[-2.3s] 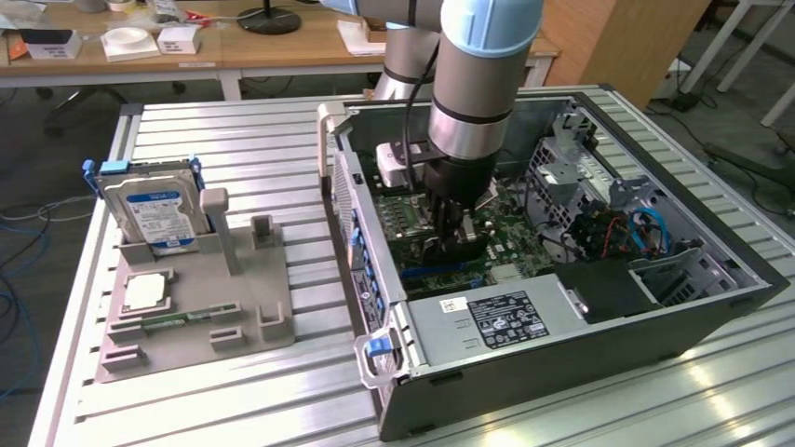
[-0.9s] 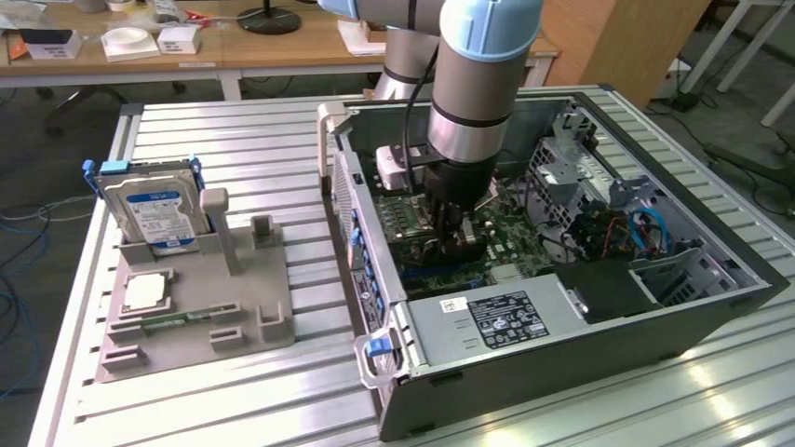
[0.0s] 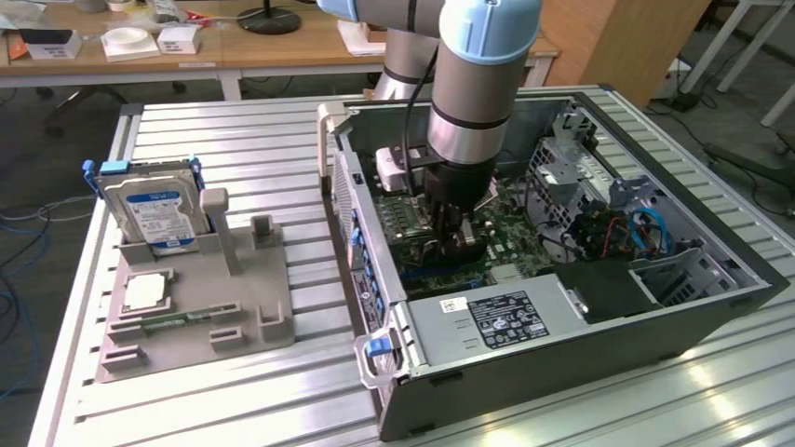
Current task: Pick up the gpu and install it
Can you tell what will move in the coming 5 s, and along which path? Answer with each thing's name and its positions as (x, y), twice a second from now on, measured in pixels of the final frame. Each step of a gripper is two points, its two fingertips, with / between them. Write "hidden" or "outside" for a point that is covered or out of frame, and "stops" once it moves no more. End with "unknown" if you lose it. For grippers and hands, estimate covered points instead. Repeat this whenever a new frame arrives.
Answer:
gripper: (438, 251)/(442, 261) (438, 251)/(442, 261) (438, 251)/(442, 261) (437, 254)/(441, 263) (436, 255)/(440, 265) (436, 255)/(440, 265) (436, 255)/(440, 265) (437, 248)/(443, 262) (440, 239)/(446, 253) (442, 232)/(448, 246) (444, 237)/(446, 241)

